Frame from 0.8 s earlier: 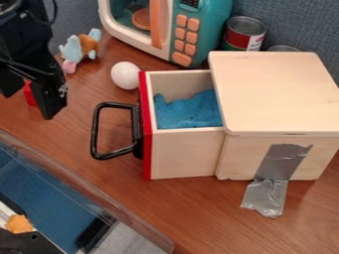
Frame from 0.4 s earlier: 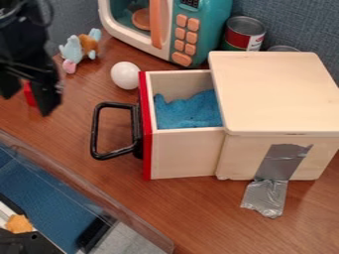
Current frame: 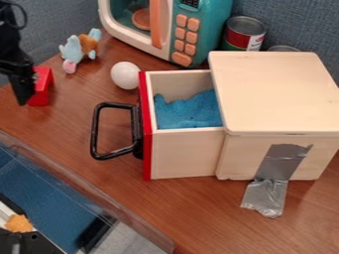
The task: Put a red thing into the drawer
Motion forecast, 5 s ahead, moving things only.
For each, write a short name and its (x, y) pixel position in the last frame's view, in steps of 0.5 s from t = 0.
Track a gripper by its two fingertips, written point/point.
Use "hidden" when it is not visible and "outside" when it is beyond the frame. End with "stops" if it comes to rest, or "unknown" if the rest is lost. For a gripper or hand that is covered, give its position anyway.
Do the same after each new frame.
red arch block: (39, 86) (39, 86) (39, 86) (39, 86) (39, 86) (31, 82) (39, 62) (98, 37) (152, 48) (167, 68) (182, 88)
black robot gripper: (0, 91)/(22, 103) (0, 86)/(25, 93) (1, 83)/(32, 87) (4, 85)/(44, 88) (15, 85)/(52, 89) (18, 87)/(46, 92) (25, 65)/(57, 72) (84, 38)/(117, 47) (136, 50)/(170, 62) (151, 70)/(184, 81) (167, 91)/(198, 101)

